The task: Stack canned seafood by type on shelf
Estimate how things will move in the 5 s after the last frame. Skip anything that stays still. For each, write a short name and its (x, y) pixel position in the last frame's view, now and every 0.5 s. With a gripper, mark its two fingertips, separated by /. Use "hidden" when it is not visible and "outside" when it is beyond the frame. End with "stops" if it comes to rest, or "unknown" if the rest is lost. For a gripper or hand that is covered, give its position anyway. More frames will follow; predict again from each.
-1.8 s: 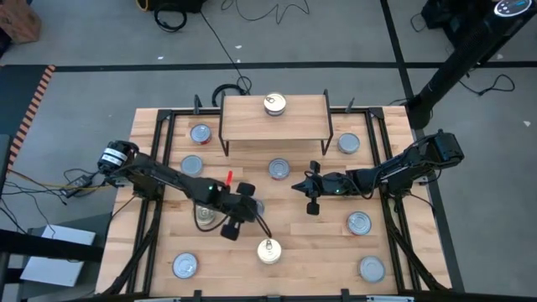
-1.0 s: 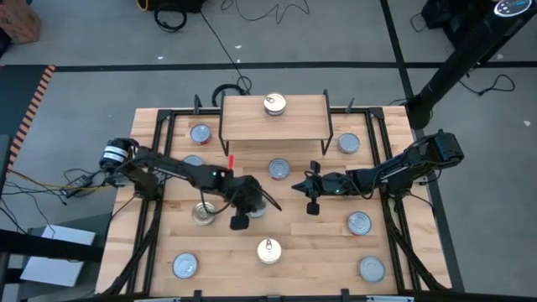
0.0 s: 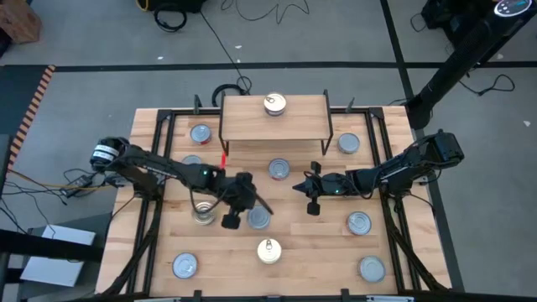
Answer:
robot's left gripper: (252, 208)/(252, 208) (249, 216)/(247, 219) (249, 216)/(246, 219) (251, 217)/(249, 220) (251, 221)/(251, 221) (247, 219)/(246, 221) (251, 218)/(249, 221) (251, 218)/(251, 218) (253, 215)/(253, 215) (257, 206)/(257, 206) (258, 199)/(258, 199)

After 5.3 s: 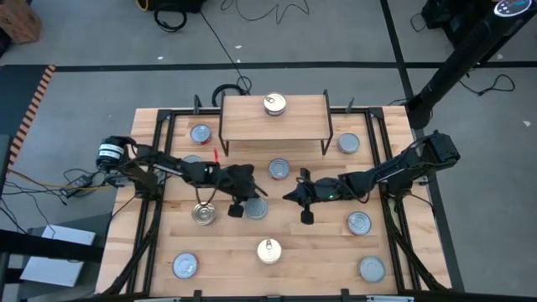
blue-grey seafood can: (257, 208) (257, 208) (257, 208) (268, 202) (274, 198) (275, 197) stops
robot's left gripper: (259, 196)/(259, 196) (253, 189)/(253, 189) stops
robot's right gripper: (282, 199)/(282, 199) (266, 212)/(265, 211) (266, 216)/(265, 211) (272, 209)/(272, 209) (279, 210)/(278, 203) (281, 209)/(280, 204) (281, 208)/(281, 206) (278, 209)/(278, 209) (277, 211)/(277, 207) (275, 211)/(275, 207) (277, 207)/(277, 203)

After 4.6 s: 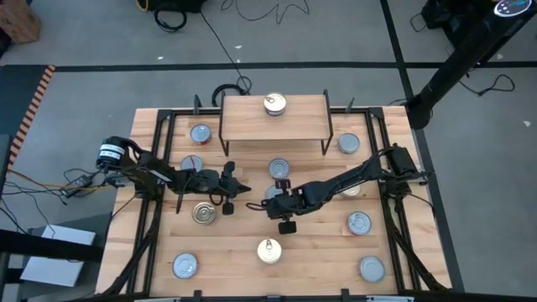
robot's left gripper: (251, 190)/(251, 190) (251, 190)/(251, 190) (251, 189)/(251, 190) (251, 189)/(251, 189) (251, 189)/(251, 189) (254, 188)/(254, 188) (266, 187)/(266, 187) stops
robot's right gripper: (275, 210)/(275, 207) (277, 207)/(277, 202) (278, 206)/(278, 201) (279, 203)/(279, 203) (279, 207)/(279, 207) (287, 204)/(287, 200) (297, 197)/(297, 196) (286, 211)/(285, 211) (281, 212)/(281, 212) (279, 211)/(279, 210) (275, 206)/(275, 206)

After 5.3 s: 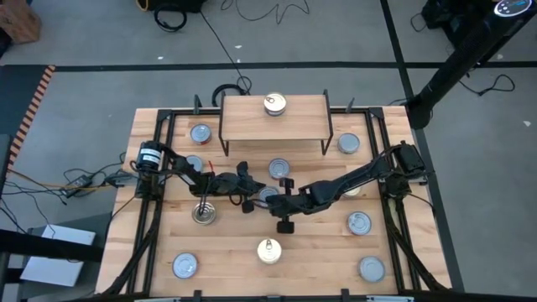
blue-grey seafood can: (269, 197) (268, 197) (266, 195) (266, 193) (267, 193) (270, 193) (270, 192) (270, 192) (271, 193) (283, 152) (297, 111)
robot's right gripper: (271, 204)/(272, 204) (270, 201)/(270, 201) (268, 193)/(268, 192) (269, 191)/(269, 188) (270, 197)/(268, 185) (273, 195)/(269, 182) (275, 197)/(270, 183) (274, 195)/(271, 183) (275, 195)/(273, 187) (282, 150)/(282, 143) (301, 112)/(303, 105)

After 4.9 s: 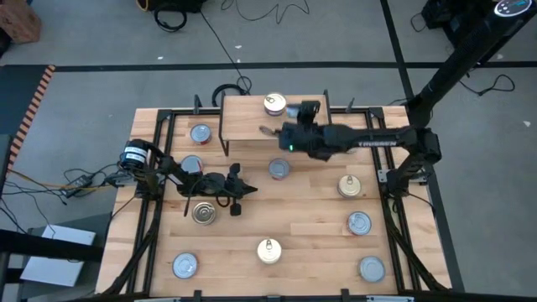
blue-grey seafood can: (295, 112) (302, 107) (301, 106) (302, 105) (303, 104) stops
robot's right gripper: (299, 116)/(301, 109) (307, 109)/(308, 102) (307, 111)/(309, 101) (312, 110)/(313, 100) (315, 113)/(318, 101) (310, 101)/(311, 100) (310, 101)/(311, 101) (315, 100)/(315, 100) (313, 95)/(314, 94) (299, 123)/(299, 123) (296, 153)/(296, 152)

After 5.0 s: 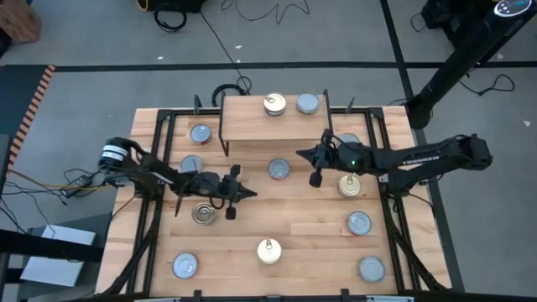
blue-grey seafood can: (185, 266) (185, 266) (185, 266) (185, 266) (185, 266) (185, 266) (185, 266) (185, 266) (187, 266) (206, 257) (234, 230)
robot's left gripper: (257, 194)/(257, 194) (246, 197)/(246, 197) (224, 208)/(224, 208) (206, 211)/(206, 211) (204, 197)/(204, 197) (208, 223)/(208, 223) (196, 246)/(195, 247) (193, 252)/(191, 256) (191, 253)/(191, 254) (206, 245)/(206, 245) (240, 213)/(240, 213)
robot's right gripper: (296, 153)/(296, 152) (299, 165)/(299, 165) (301, 166)/(301, 166) (301, 166)/(301, 166) (301, 167)/(301, 166) (301, 167)/(301, 167) stops

